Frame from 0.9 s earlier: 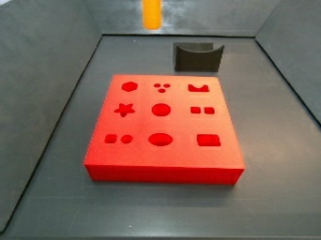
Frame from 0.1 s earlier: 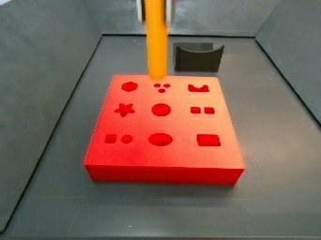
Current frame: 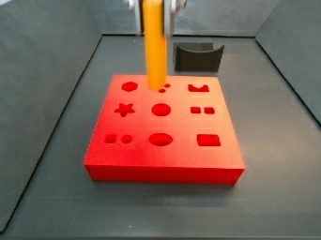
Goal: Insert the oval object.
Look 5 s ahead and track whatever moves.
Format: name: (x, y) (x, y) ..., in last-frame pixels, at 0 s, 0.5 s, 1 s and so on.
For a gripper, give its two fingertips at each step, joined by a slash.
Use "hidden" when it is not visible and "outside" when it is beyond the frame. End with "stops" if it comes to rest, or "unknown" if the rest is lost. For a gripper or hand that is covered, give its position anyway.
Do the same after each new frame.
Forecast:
orange oval peg: (155, 45) (152, 70) (151, 73) (152, 85) (154, 101) (165, 105) (171, 103) (165, 106) (161, 109) (160, 111) hidden
gripper: (170, 35)/(140, 32) (164, 66)/(140, 58) (159, 70)/(143, 58) (157, 87)/(149, 71) (148, 109)/(150, 92) (165, 110)/(167, 93) (168, 109)/(170, 93) (163, 111)/(165, 94) (158, 116)/(161, 99) (161, 118)/(164, 101) (161, 127)/(163, 110)

